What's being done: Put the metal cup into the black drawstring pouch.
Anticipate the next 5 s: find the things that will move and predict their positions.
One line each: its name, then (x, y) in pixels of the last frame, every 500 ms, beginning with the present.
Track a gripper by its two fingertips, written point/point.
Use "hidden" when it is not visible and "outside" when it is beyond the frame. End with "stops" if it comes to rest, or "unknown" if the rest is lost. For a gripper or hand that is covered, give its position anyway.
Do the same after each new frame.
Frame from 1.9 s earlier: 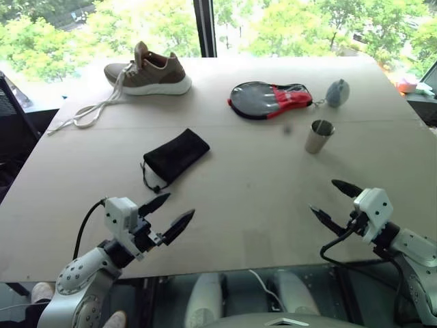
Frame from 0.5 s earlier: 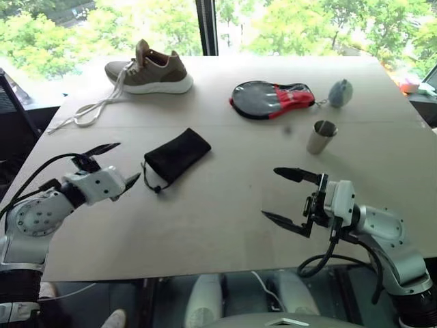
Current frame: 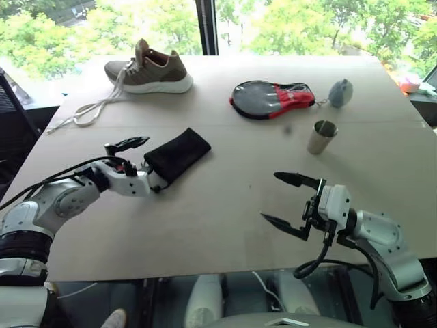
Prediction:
black drawstring pouch: (177, 156) (179, 156) (190, 158) (235, 164) (244, 157) (246, 153) (249, 152) (252, 152) (243, 157) (235, 154) (232, 142)
metal cup: (320, 137) (320, 137) (320, 137) (320, 137) (320, 137) (321, 135) (310, 152) (281, 164) (272, 156) (265, 156) (256, 150)
left gripper: (150, 137)/(156, 168) (161, 154)/(163, 163) (181, 163)/(182, 168) (238, 171)/(238, 176) (251, 164)/(251, 169) (252, 161)/(252, 166) (257, 159)/(257, 164) (264, 155)/(264, 160) (265, 153)/(265, 158) (260, 149)/(260, 154) (257, 142)/(257, 147)
right gripper: (273, 174)/(260, 213) (275, 171)/(260, 208) (281, 165)/(263, 199) (307, 149)/(286, 176) (320, 128)/(301, 148) (319, 130)/(308, 141) (303, 151)/(295, 157) (274, 163)/(267, 168) (266, 156)/(260, 161) (260, 154)/(254, 160) (251, 148)/(245, 154)

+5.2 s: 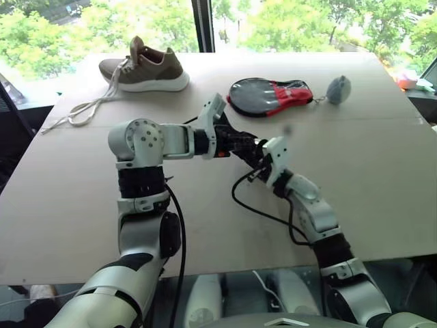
black drawstring pouch: (232, 137) (227, 128) (224, 125) (223, 129) (221, 138) (219, 148) (214, 147) (207, 145) (206, 147) (213, 146) (226, 141)
metal cup: (253, 146) (244, 139) (238, 135) hidden hidden hidden hidden hidden hidden hidden hidden
left gripper: (256, 139)/(256, 143) (252, 125)/(254, 129) (251, 114)/(253, 118) (252, 118)/(254, 121) (249, 124)/(251, 127) (246, 129)/(249, 132) (227, 132)/(230, 135) (209, 132)/(211, 136) (207, 134)/(209, 138) (213, 134)/(215, 138) (223, 125)/(225, 129)
right gripper: (247, 145)/(241, 151) (238, 137)/(233, 143) (231, 133)/(226, 139) (227, 132)/(222, 138) (221, 140)/(216, 146) (216, 148)/(211, 154) (231, 143)/(221, 159) (242, 139)/(230, 159) (233, 131)/(229, 136) (253, 114)/(250, 117) (269, 104)/(266, 107)

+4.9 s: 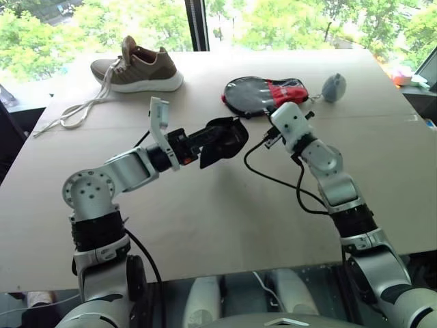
black drawstring pouch: (224, 141) (242, 139) (254, 133) (264, 128) (268, 127) (269, 131) (266, 132) (264, 137) (246, 144) (209, 145) (225, 157)
left gripper: (220, 126)/(222, 131) (244, 113)/(246, 118) (245, 112)/(249, 117) (228, 111)/(235, 115) (239, 106)/(247, 111) (267, 94)/(275, 101) (274, 95)/(280, 101) (271, 112)/(274, 116) (249, 120)/(252, 123) (219, 124)/(221, 128) (194, 131)/(208, 133)
right gripper: (268, 108)/(265, 111) (274, 76)/(271, 79) (277, 63)/(274, 67) (283, 52)/(279, 57) (279, 47)/(275, 52) (272, 50)/(268, 55) (272, 50)/(268, 56) (293, 39)/(290, 46) (328, 52)/(324, 56) (286, 108)/(283, 112) (302, 146)/(284, 154)

